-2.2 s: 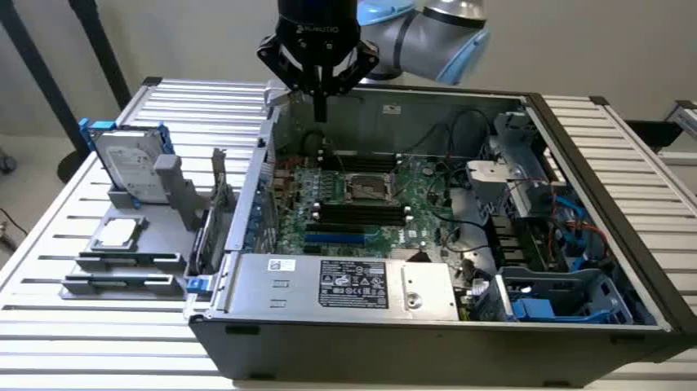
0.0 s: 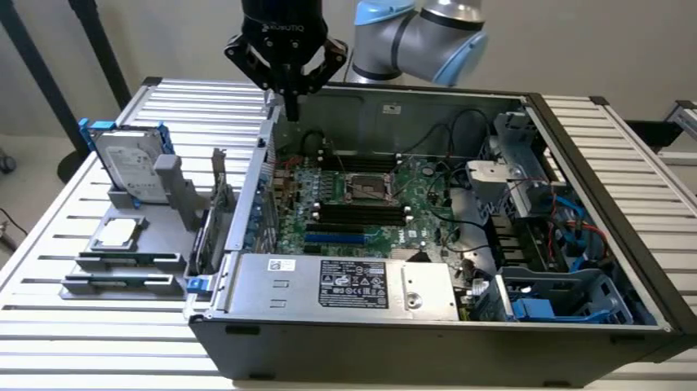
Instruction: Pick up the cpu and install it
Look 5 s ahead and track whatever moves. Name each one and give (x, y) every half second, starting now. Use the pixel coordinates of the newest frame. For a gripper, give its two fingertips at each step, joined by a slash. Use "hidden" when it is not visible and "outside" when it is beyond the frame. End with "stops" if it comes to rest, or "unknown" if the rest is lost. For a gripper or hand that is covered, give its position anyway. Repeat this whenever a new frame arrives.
gripper: (294, 119)/(293, 119) (276, 118)/(275, 118) (257, 118)/(257, 118) (238, 117)/(238, 117) (220, 117)/(219, 117) (201, 116)/(201, 116) (183, 117)/(182, 117) (165, 118)/(165, 118) (148, 120)/(147, 119) (131, 121)/(130, 121) (114, 123)/(113, 123)

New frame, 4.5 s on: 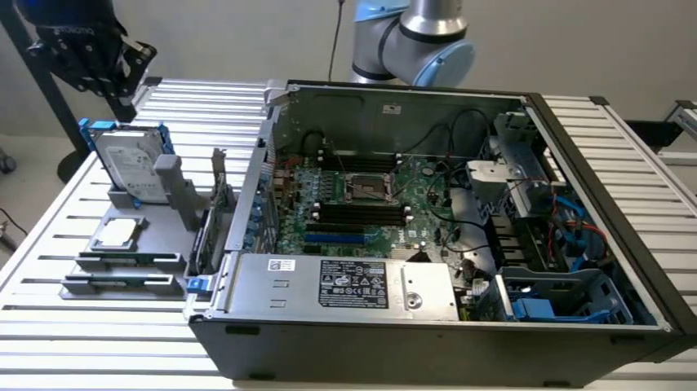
gripper: (131, 121)/(130, 121) (114, 123)/(113, 123) (97, 125)/(97, 125) (85, 127)/(84, 127) (83, 128)/(83, 128) (83, 128)/(82, 128) (83, 128)/(82, 128) (83, 128)/(82, 128) (89, 128)/(76, 128) (96, 128)/(69, 128) (104, 133)/(64, 132)

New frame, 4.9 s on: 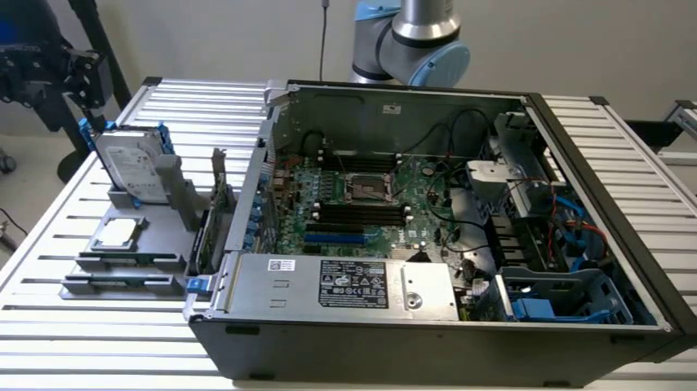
gripper: (102, 132)/(66, 131) (105, 140)/(66, 139) (108, 147)/(68, 147) (110, 155)/(71, 154) (113, 162)/(74, 161) (116, 168)/(77, 168) (121, 175)/(76, 175) (123, 181)/(79, 182) (126, 186)/(81, 187) (128, 190)/(84, 192) (128, 195)/(85, 196)

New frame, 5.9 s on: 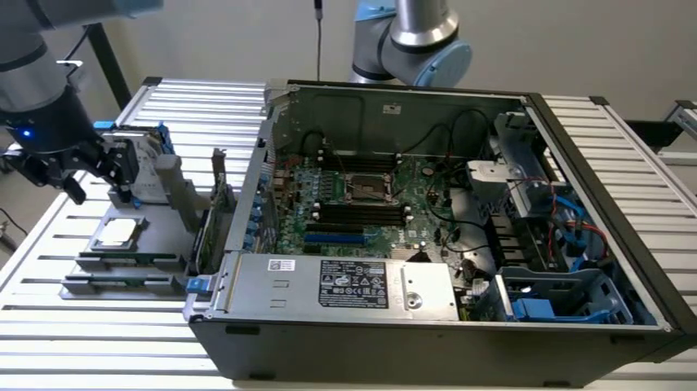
gripper: (128, 202)/(86, 204) (128, 206)/(86, 208) (130, 211)/(89, 212) (132, 215)/(92, 216) (135, 219)/(94, 220) (136, 224)/(97, 225) (137, 225)/(98, 226) (137, 226)/(98, 227) (138, 228)/(99, 229) stops

